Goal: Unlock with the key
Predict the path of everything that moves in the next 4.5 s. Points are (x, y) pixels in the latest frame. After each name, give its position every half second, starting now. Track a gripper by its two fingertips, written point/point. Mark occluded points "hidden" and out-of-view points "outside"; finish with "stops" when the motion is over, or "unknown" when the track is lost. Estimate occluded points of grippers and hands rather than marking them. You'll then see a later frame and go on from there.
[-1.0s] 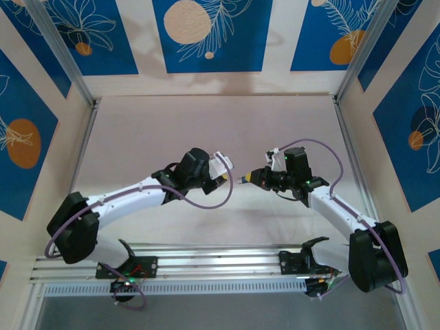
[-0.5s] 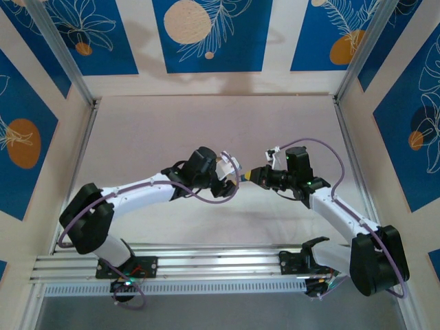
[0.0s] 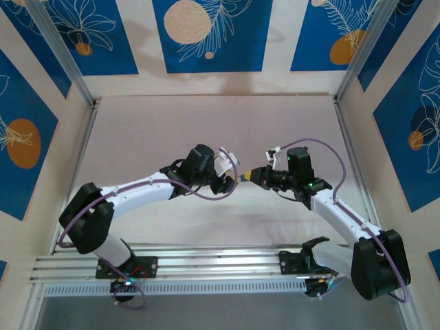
blue padlock with key: (243, 178) (242, 178) (237, 180) (231, 183) (226, 187) stops
robot's left gripper: (230, 171)/(236, 181) (230, 170)/(236, 179) (213, 170)/(222, 180) (207, 163)/(218, 173) (207, 162)/(217, 172) (207, 161)/(218, 171) (191, 153)/(213, 168) (139, 147)/(166, 153) (127, 163)/(151, 165) (130, 156)/(154, 157)
robot's right gripper: (246, 176)/(247, 177) (245, 176)/(245, 177) (242, 178)/(243, 178) (233, 177)/(234, 177) (230, 184)/(231, 185) (231, 185)/(233, 186) (236, 171)/(252, 179) (258, 135)/(283, 129) (272, 165)/(294, 160) (277, 152)/(298, 150)

